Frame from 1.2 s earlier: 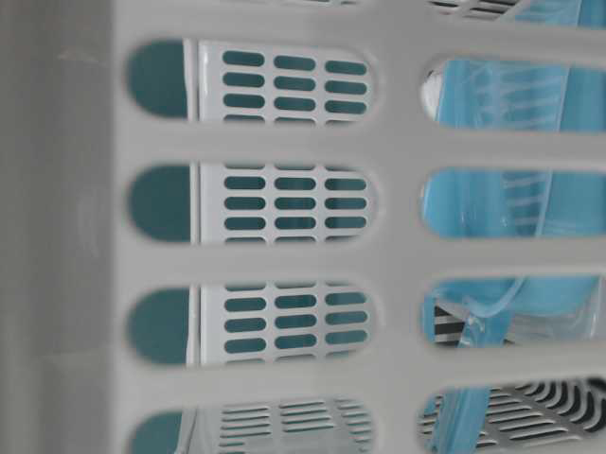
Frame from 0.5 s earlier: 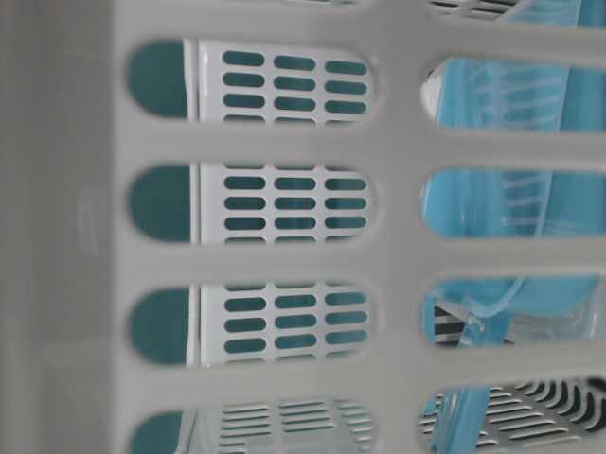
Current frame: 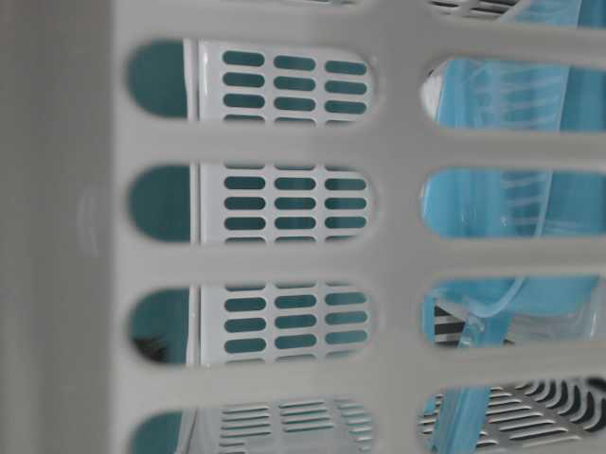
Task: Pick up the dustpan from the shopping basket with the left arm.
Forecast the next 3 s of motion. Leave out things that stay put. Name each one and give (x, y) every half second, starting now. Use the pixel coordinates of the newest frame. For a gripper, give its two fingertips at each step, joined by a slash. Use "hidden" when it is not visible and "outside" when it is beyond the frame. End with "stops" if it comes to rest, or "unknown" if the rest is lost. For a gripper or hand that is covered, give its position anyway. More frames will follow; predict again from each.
blue plastic dustpan: (526, 194) (526, 194) (379, 185) (200, 174) (60, 161) (55, 140) (52, 128)
black robot gripper: (161, 340)/(168, 355) (372, 337)/(370, 365) outside outside outside outside outside

